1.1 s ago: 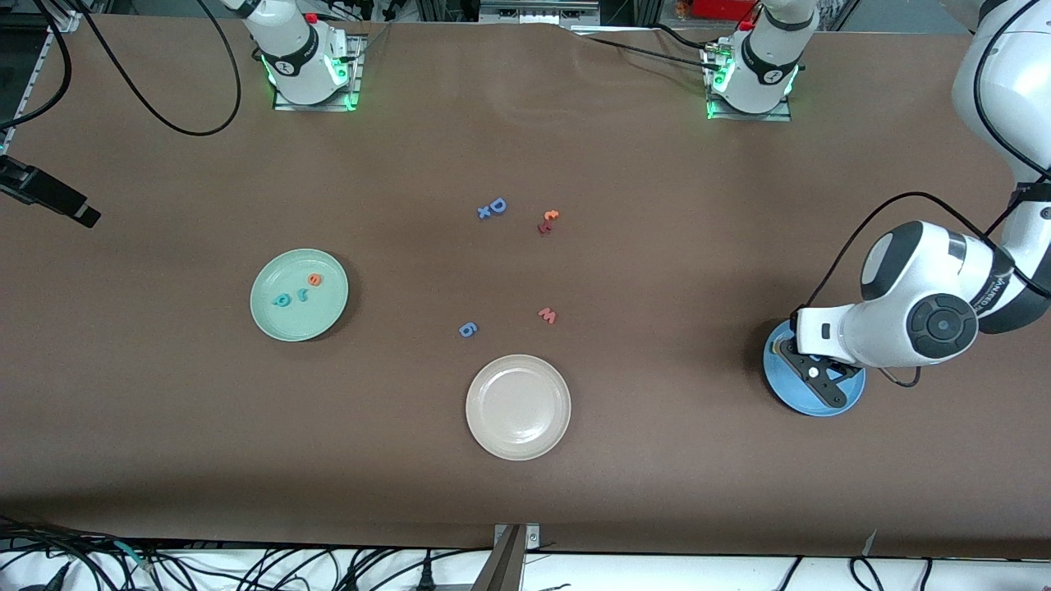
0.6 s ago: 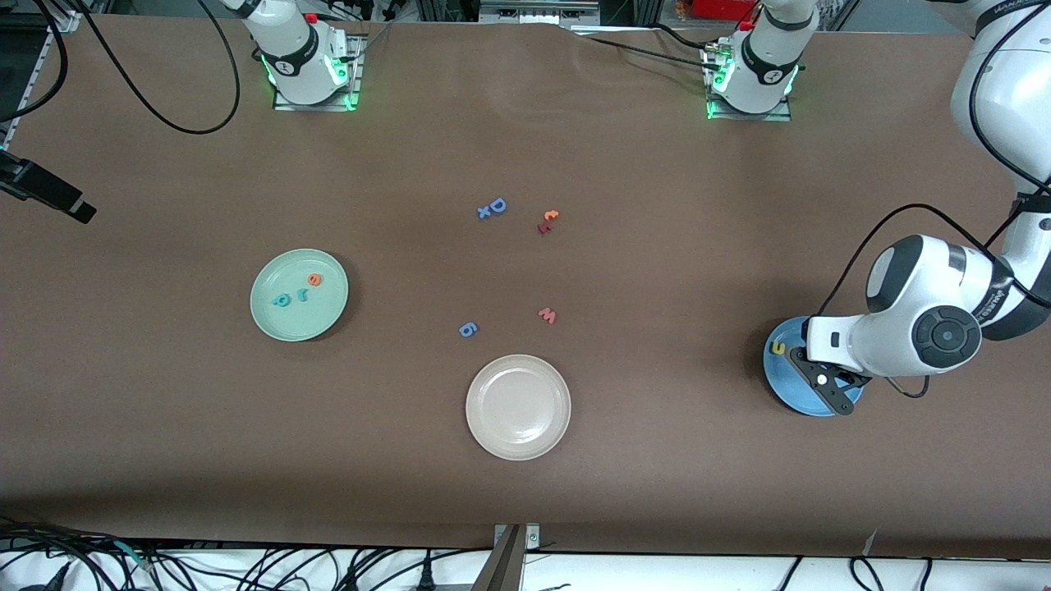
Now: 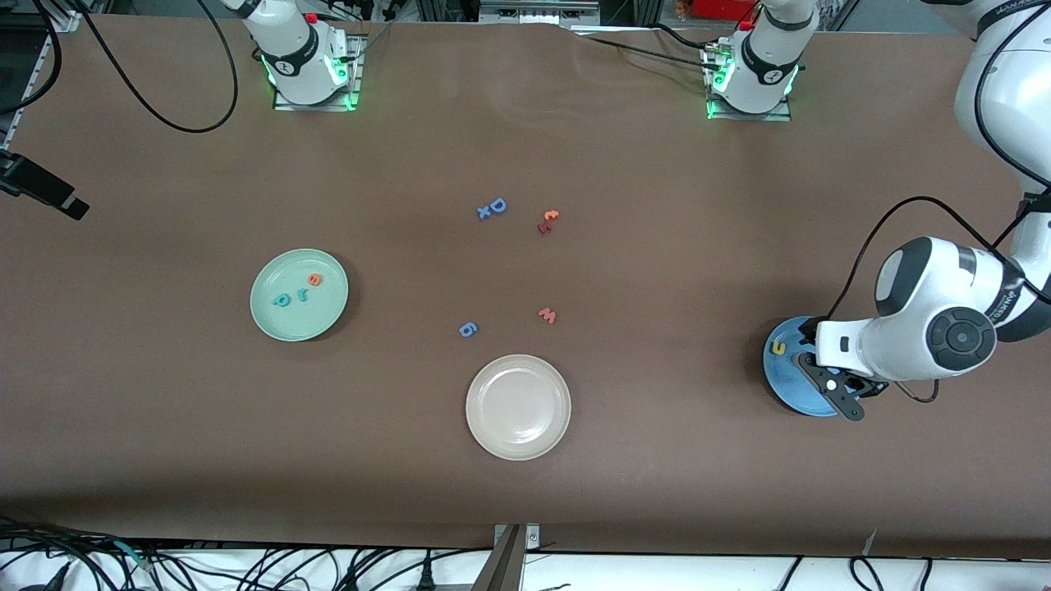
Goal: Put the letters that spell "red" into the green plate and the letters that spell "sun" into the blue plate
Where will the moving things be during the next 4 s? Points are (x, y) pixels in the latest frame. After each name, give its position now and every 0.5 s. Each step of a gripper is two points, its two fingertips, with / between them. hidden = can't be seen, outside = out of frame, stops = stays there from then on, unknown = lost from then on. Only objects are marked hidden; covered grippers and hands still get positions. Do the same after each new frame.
robot's left gripper: (808, 336)/(840, 370) (784, 331)/(823, 365) (774, 324)/(817, 356) (798, 307)/(851, 331) (852, 255)/(917, 267) (918, 214)/(995, 220) (918, 208)/(995, 214) (907, 188)/(980, 193) (907, 187)/(980, 193)

